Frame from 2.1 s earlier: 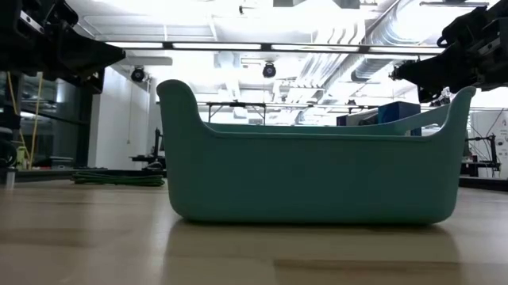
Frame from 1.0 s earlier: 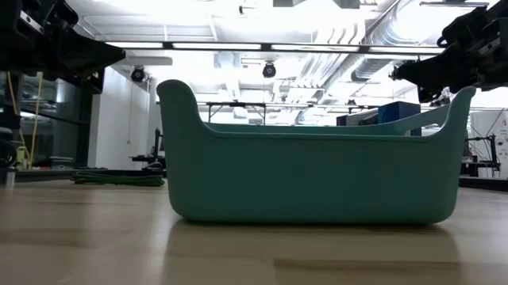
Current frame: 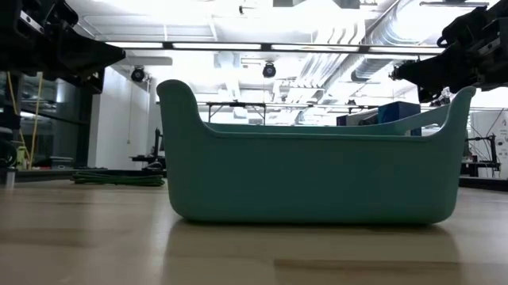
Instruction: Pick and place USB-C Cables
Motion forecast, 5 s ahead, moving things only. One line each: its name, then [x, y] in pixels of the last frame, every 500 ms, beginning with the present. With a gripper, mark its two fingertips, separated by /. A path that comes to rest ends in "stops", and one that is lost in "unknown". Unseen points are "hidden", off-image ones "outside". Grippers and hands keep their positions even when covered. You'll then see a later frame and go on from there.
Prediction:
robot's right gripper: [398, 74]/[398, 74] [398, 74]/[398, 74] [398, 74]/[398, 74] [398, 74]/[398, 74] [398, 74]/[398, 74] [396, 58]/[396, 58] [393, 57]/[393, 58] [395, 59]/[388, 73] [390, 20]/[383, 41] outside/[347, 1] [313, 77]/[320, 84]

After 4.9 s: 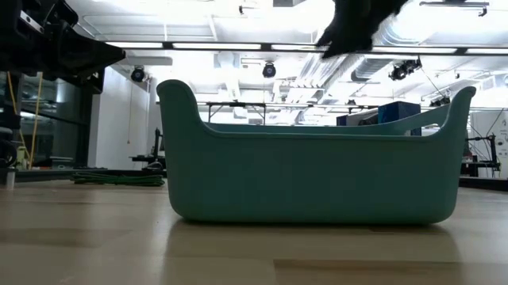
black and teal braided USB cable: hidden hidden hidden hidden hidden hidden hidden [325, 59] [333, 45] [354, 26] [375, 6]
robot's right gripper: [317, 54]/[323, 64] [311, 144]/[318, 145] [319, 181]/[325, 177] [322, 186]/[328, 182] [326, 186]/[329, 185] [335, 191]/[335, 191] [317, 141]/[317, 141] [322, 54]/[322, 55] [330, 47]/[330, 47] [331, 44]/[331, 44] outside

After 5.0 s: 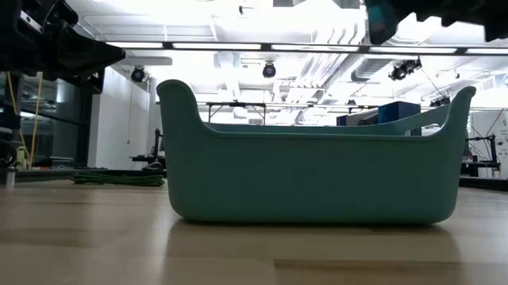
black and teal braided USB cable: [375, 6] [342, 37] [309, 68] [291, 104] [298, 132] [305, 148] hidden hidden hidden hidden hidden
robot's right gripper: outside outside [303, 56]/[302, 56] [305, 123]/[304, 124] [313, 146]/[313, 147] [318, 157]/[316, 158] [326, 158]/[319, 161] [317, 155]/[305, 160] [320, 140]/[302, 148] [349, 85]/[332, 97] [345, 35]/[334, 49]

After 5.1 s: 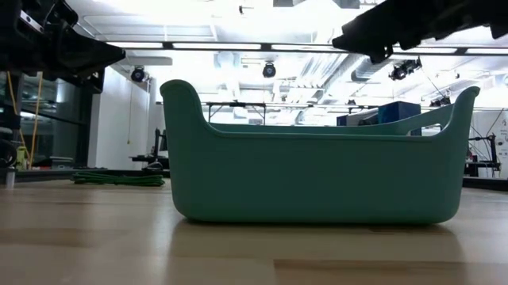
robot's left gripper: [121, 52]/[121, 52] [121, 52]/[121, 52] [121, 52]/[121, 52] [121, 51]/[121, 51] [121, 51]/[121, 51] [123, 52]/[123, 52] [128, 58]/[123, 52] [130, 61]/[122, 51] [130, 61]/[122, 51] [130, 60]/[122, 50] [136, 72]/[138, 64]
robot's right gripper: [341, 30]/[333, 43] [353, 17]/[349, 27] [351, 6]/[346, 17] [346, 20]/[342, 33] [341, 11]/[338, 24] [341, 12]/[338, 25] [341, 12]/[338, 25] [342, 23]/[339, 35] [340, 35]/[340, 35] stops

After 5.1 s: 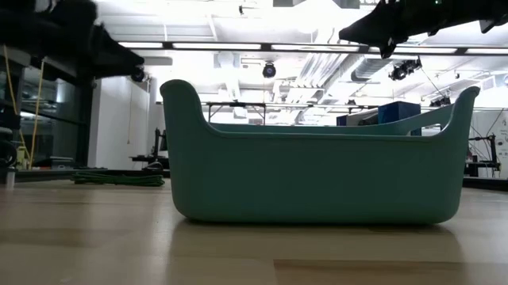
green bundled USB cable: [118, 179] [118, 179] [118, 179] [118, 179] [118, 179] [118, 179] [118, 179] [118, 179] [123, 173] [164, 133] [210, 55]
robot's left gripper: [140, 69]/[143, 62] [145, 24]/[151, 18] [143, 66]/[146, 63] [130, 115]/[127, 111] [132, 145]/[126, 145] [127, 170]/[123, 170] [123, 188]/[116, 191] [121, 189]/[116, 191] [118, 190]/[118, 190] [175, 135]/[175, 135] [214, 44]/[214, 44]

